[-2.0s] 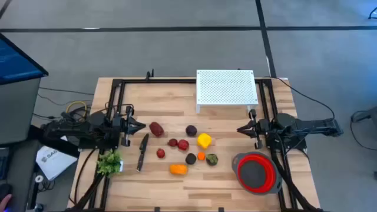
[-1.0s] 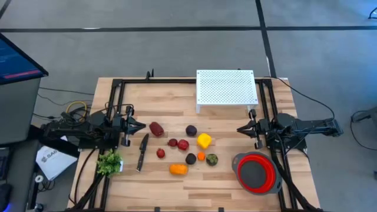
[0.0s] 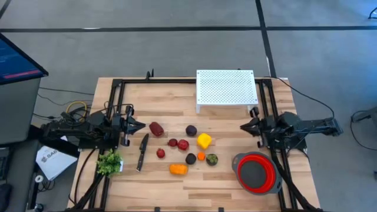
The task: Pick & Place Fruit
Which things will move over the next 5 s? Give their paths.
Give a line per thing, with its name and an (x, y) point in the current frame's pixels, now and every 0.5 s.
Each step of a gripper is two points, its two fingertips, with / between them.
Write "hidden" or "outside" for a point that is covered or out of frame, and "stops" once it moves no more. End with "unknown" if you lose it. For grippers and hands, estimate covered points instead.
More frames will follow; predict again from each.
red and gray colander: (257, 173) (257, 173) (257, 173) (257, 173) (256, 172) (246, 174) (233, 127) (220, 81) (222, 74) (224, 73) (225, 73)
robot's right gripper: (242, 127)/(242, 126) (237, 134)/(237, 134) (247, 151)/(248, 145) (250, 155)/(249, 145) (247, 154)/(247, 151) (247, 153)/(247, 153) (226, 133)/(226, 132) (237, 81)/(238, 81) (237, 76)/(238, 77) (240, 77)/(241, 78) (240, 76)/(243, 77)

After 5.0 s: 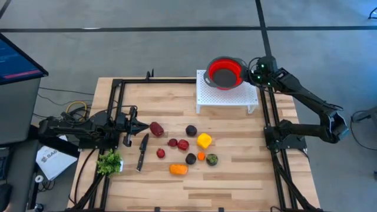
green artichoke: (212, 160) (212, 160) (212, 160) (212, 160) (216, 158) (215, 159) (218, 129) (222, 91) (224, 69) (224, 73) (227, 79)
robot's right gripper: (240, 76)/(243, 77) (241, 75)/(248, 74) (222, 129)/(225, 122) (210, 163)/(213, 153) (209, 164)/(214, 150) (211, 163)/(214, 155) (204, 110)/(211, 102) (219, 68)/(226, 65) (218, 71)/(225, 68) (216, 71)/(223, 68) (214, 69)/(224, 65)

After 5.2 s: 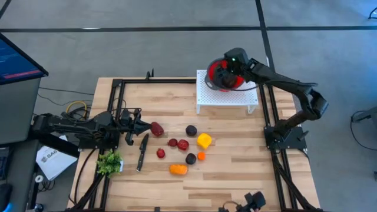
yellow bell pepper: (204, 141) (204, 141) (205, 139) (207, 136) (208, 134) (208, 135) (208, 135) (205, 134) (203, 133) (205, 137) (212, 134)
robot's right gripper: (217, 65)/(227, 60) (207, 98)/(215, 87) (201, 141)/(207, 130) (200, 145)/(207, 132) (200, 141)/(208, 130) (201, 134)/(213, 126) (201, 136)/(213, 128) (202, 139)/(213, 131) (203, 141)/(210, 134) (204, 145)/(211, 137) (206, 143)/(212, 135)

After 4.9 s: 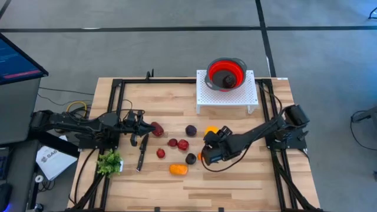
yellow bell pepper: (211, 134) (213, 134) (213, 135) (212, 136) (211, 138) (206, 132) (214, 98) (225, 69) (226, 65) (223, 68) (221, 72)
robot's right gripper: (206, 143)/(213, 135) (207, 144)/(213, 131) (208, 138)/(213, 125) (209, 139)/(213, 126) (208, 143)/(210, 132) (198, 138)/(203, 127) (204, 100)/(212, 90) (219, 64)/(229, 59) (218, 65)/(228, 61) (216, 66)/(228, 60) (215, 72)/(225, 64)

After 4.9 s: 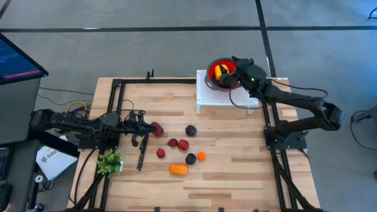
dark purple round fruit: (191, 131) (191, 131) (191, 131) (191, 131) hidden hidden hidden (199, 142) (207, 126) (235, 73) (235, 70)
robot's right gripper: (218, 64)/(230, 58) (201, 125)/(206, 114) (191, 148)/(195, 137) (189, 145)/(188, 134) (194, 138)/(187, 126) (193, 133)/(189, 123) (191, 139)/(188, 129) (199, 145)/(199, 134) (206, 126)/(209, 114) (231, 74)/(241, 72) (230, 70)/(240, 68)

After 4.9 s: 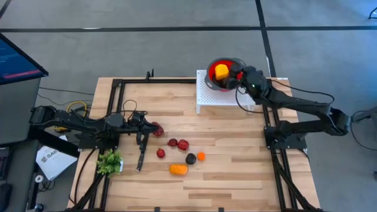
dark red sweet potato: (156, 129) (156, 129) (156, 129) (156, 129) (156, 129) (156, 129) hidden hidden hidden hidden (179, 137)
robot's left gripper: (159, 127)/(159, 127) (159, 127)/(159, 127) (159, 127)/(159, 127) (159, 127)/(159, 127) (159, 134)/(159, 134) (159, 134)/(159, 135) (160, 134)/(157, 144) (161, 127)/(156, 139) (157, 126)/(152, 136) (156, 124)/(153, 132) (175, 132)/(172, 141)
robot's right gripper: (231, 71)/(240, 68) (230, 72)/(240, 70) (230, 72)/(240, 70) (228, 70)/(241, 66) (213, 88)/(223, 79) (206, 148)/(211, 137) (192, 154)/(197, 145) (189, 154)/(194, 145) stops

